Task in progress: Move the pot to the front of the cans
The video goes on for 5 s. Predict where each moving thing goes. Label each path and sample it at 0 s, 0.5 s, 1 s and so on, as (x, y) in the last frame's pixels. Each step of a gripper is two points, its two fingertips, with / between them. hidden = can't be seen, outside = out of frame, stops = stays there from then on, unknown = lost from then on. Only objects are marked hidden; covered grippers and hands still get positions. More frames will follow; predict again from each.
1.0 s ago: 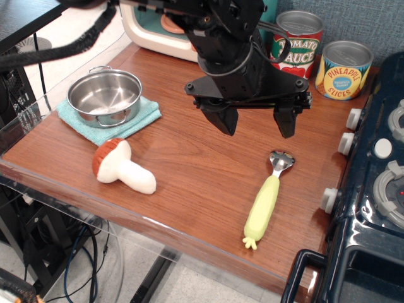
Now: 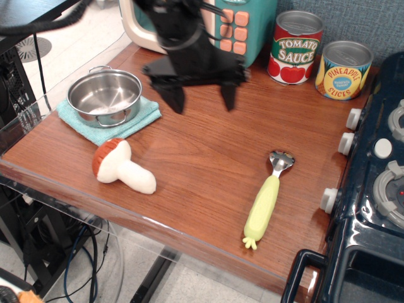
silver metal pot: (105, 97) (105, 97) (105, 97) (105, 97) (103, 100) (109, 100) (161, 82) (237, 78) (283, 109) (282, 110) (282, 114)
black robot gripper: (179, 113)/(230, 110) (147, 95)/(195, 92) (122, 98)/(166, 96) (124, 105)/(160, 106) (130, 105)/(145, 107) (139, 100)/(150, 102) (186, 78)/(195, 80) (261, 75)/(270, 77) (309, 114)/(319, 117) (307, 116)/(320, 120) (295, 116)/(326, 125)

